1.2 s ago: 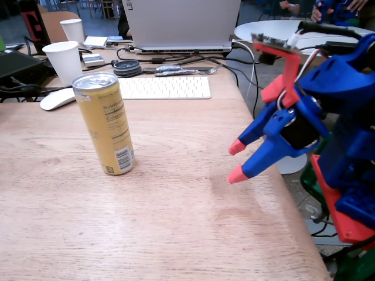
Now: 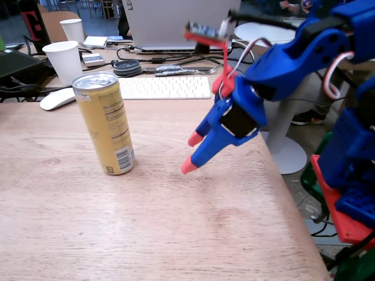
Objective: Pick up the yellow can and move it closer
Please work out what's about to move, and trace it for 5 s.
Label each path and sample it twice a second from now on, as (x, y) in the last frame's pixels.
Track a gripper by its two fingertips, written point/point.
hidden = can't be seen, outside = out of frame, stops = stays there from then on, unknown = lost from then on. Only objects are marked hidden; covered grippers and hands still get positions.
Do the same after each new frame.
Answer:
yellow can: (106, 124) (106, 124) (106, 124) (106, 124) (106, 124) (104, 123) (102, 122) (98, 117) (89, 91) (99, 77) (128, 91)
gripper: (183, 155)/(188, 147) (181, 117)/(206, 107) (156, 113)/(183, 102) (100, 119)/(131, 107) (87, 120)/(118, 106) (80, 123)/(99, 114) (80, 124)/(94, 115) (78, 126)/(92, 116) (56, 81)/(74, 75) (70, 70)/(89, 71) (68, 90)/(87, 89)

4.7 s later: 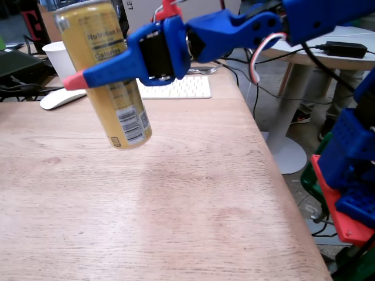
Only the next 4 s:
yellow can: (105, 73) (144, 104) (193, 94) (207, 126) (217, 147) (223, 155) stops
gripper: (79, 71)/(97, 72) (113, 98)/(124, 91) (161, 87)/(165, 81) (185, 130)/(187, 119) (189, 142)/(191, 131) (197, 152)/(199, 140) stops

